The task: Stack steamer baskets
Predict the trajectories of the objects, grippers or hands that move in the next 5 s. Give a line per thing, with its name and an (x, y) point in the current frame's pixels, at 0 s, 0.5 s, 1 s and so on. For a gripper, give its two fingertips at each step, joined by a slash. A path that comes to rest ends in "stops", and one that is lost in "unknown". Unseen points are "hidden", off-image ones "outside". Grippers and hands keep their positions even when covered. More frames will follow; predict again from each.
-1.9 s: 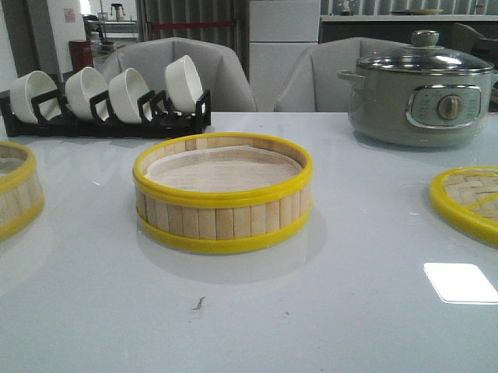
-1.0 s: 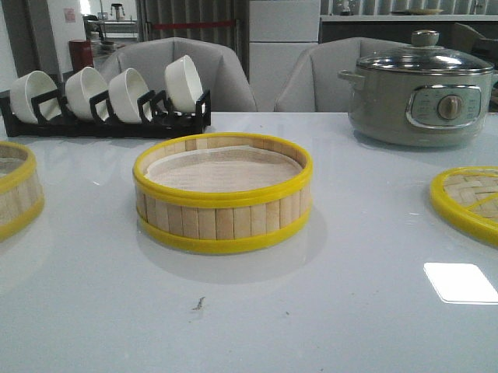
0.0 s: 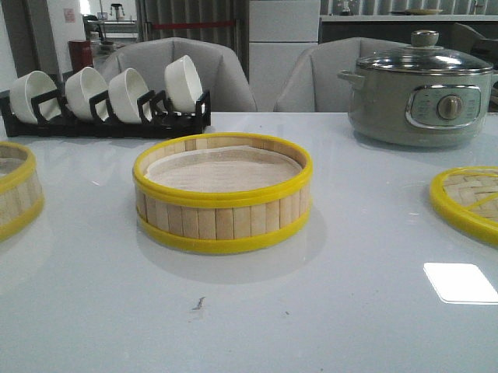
robot's left gripper: outside outside outside outside outside outside outside outside outside outside (2, 177)/(41, 178)

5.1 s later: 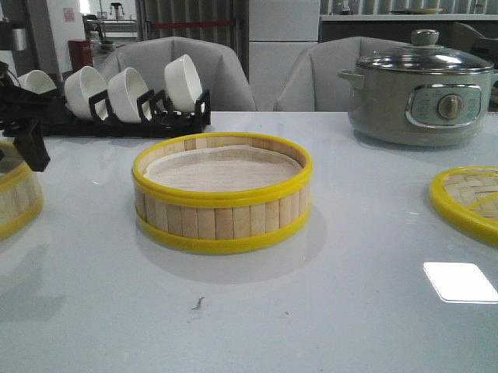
bamboo steamer basket: (17, 189) (17, 189) (40, 150) (127, 102) (234, 141) (220, 144) (219, 141) (218, 139) (217, 138) (221, 146) (221, 146)
robot's left gripper: (12, 182)/(50, 183) (30, 211)/(64, 211) (52, 180)/(64, 181) (238, 72)/(250, 73) (319, 164)/(331, 168) (298, 159)/(309, 163) (297, 157)/(310, 161) (276, 98)/(309, 108) (278, 118)/(314, 126) (301, 136)/(342, 146) (281, 122)/(318, 136)

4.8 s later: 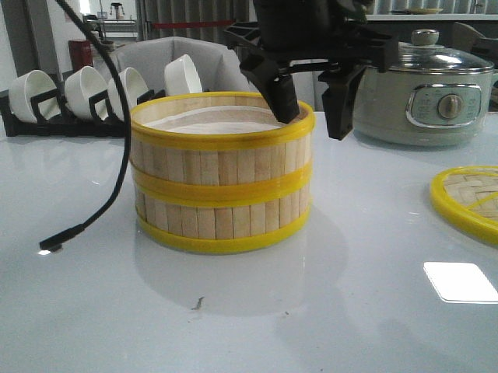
robot's left gripper: (298, 134)/(337, 145) (256, 74)/(292, 88) outside outside outside outside stops

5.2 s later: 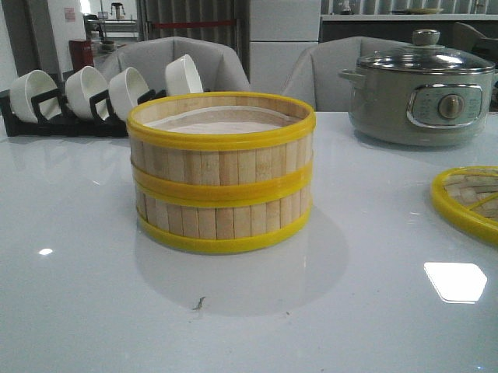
woven steamer lid with yellow rim: (472, 204) (472, 204) (472, 204) (472, 202) (456, 143) (319, 23) (221, 103) (220, 110) stops
robot's right gripper: outside outside outside outside (489, 68)/outside outside (224, 47)/(243, 47) (217, 47)/(235, 47) (216, 50)/(234, 50) (207, 14)/(246, 13) outside

